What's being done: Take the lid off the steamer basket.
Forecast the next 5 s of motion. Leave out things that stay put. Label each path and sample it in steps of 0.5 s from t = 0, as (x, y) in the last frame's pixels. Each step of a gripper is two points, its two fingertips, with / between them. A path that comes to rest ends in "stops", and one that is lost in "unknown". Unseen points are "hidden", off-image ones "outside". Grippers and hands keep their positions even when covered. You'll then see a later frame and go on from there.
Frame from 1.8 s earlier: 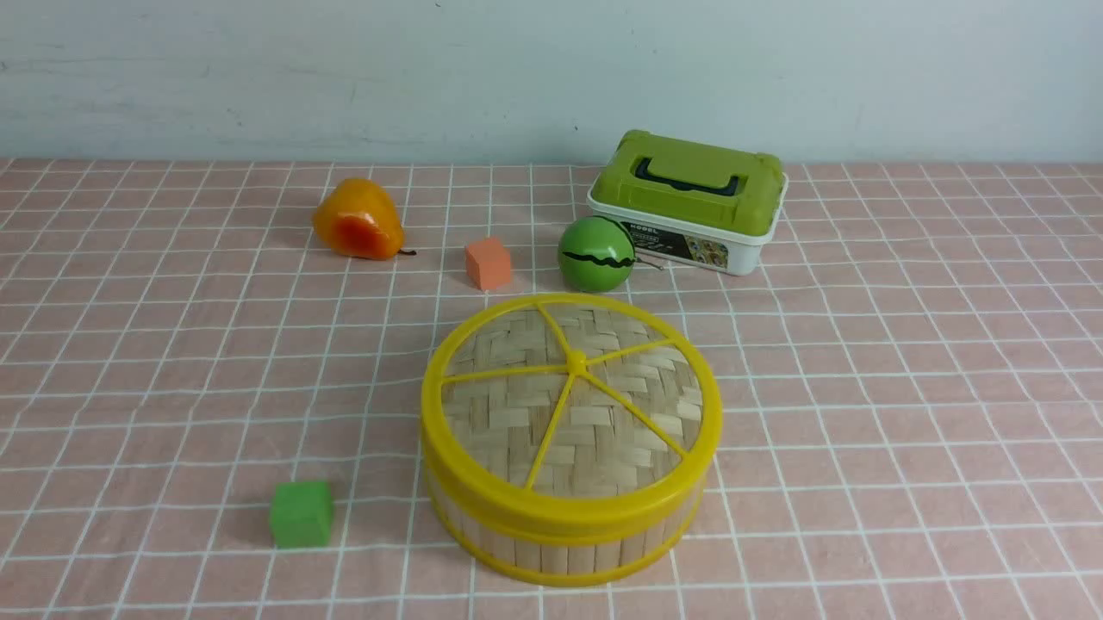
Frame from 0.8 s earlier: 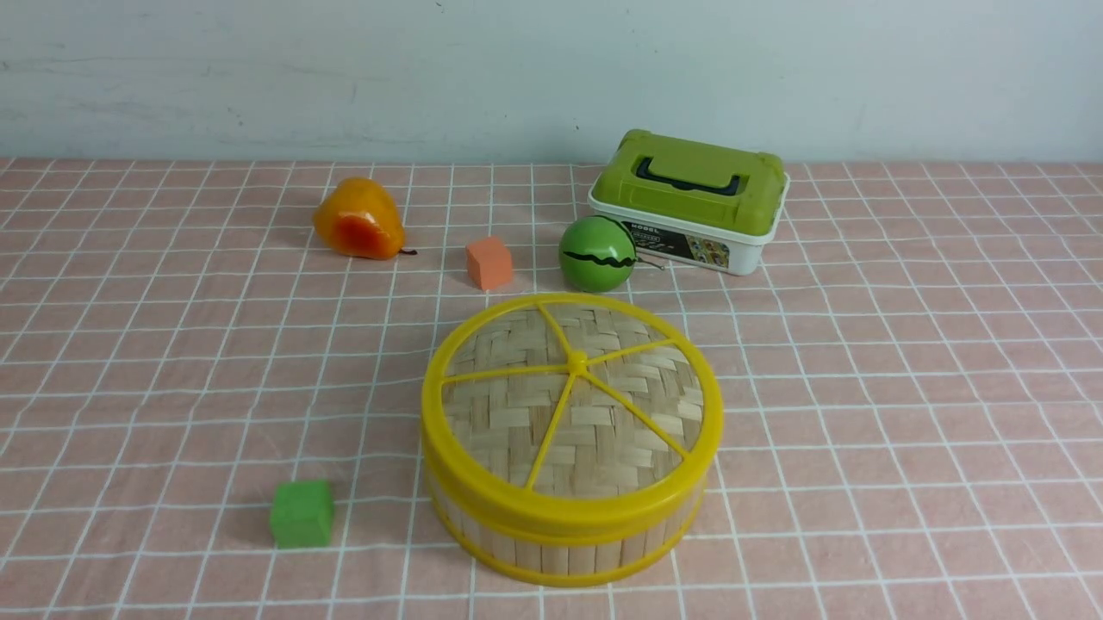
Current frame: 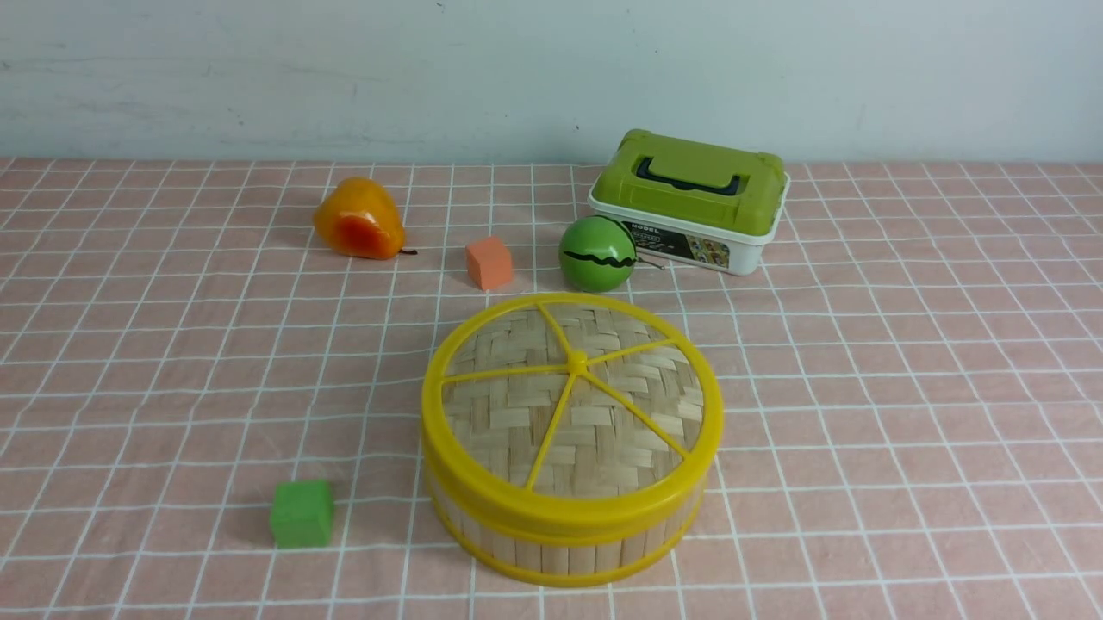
yellow-rimmed woven steamer lid: (572, 412) (572, 412) (572, 412) (572, 412) (572, 412) (572, 412) (572, 412) (572, 412) (731, 410) (890, 408) (903, 428)
robot's right gripper: outside outside outside outside (776, 322)/(780, 319) (567, 338)/(598, 315) (550, 369)/(580, 348) (560, 361)/(571, 353) (700, 129)/(713, 121) (931, 333)/(945, 329) (879, 406)/(892, 404)

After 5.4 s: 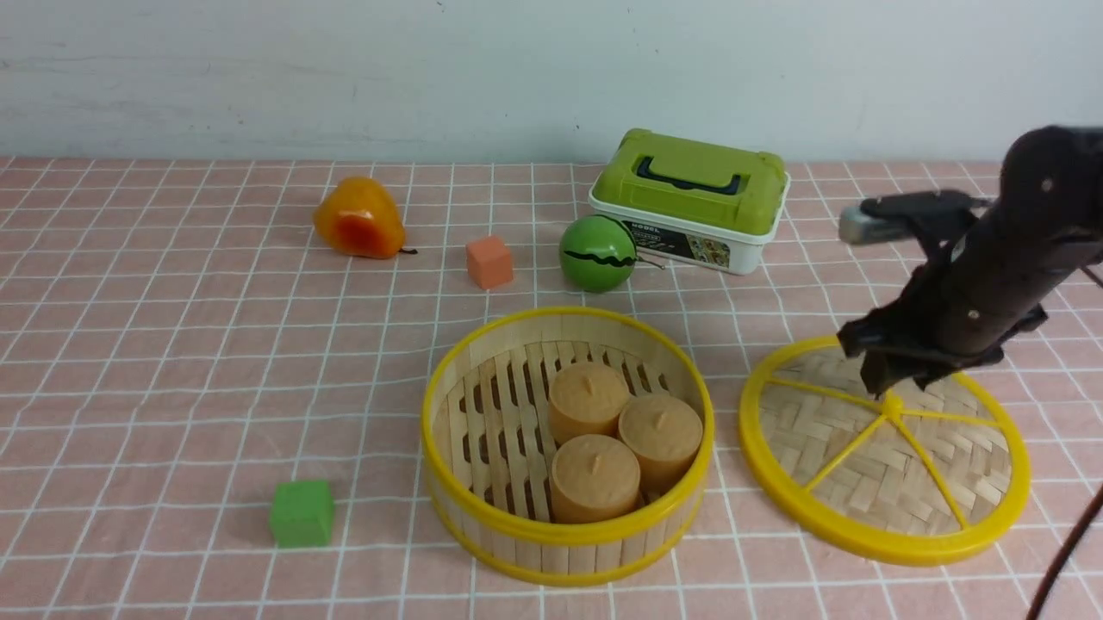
robot's right gripper: (868, 383)/(909, 377) (1006, 264)/(1029, 259) (1098, 301)/outside (1095, 306)/outside outside outside outside outside stops

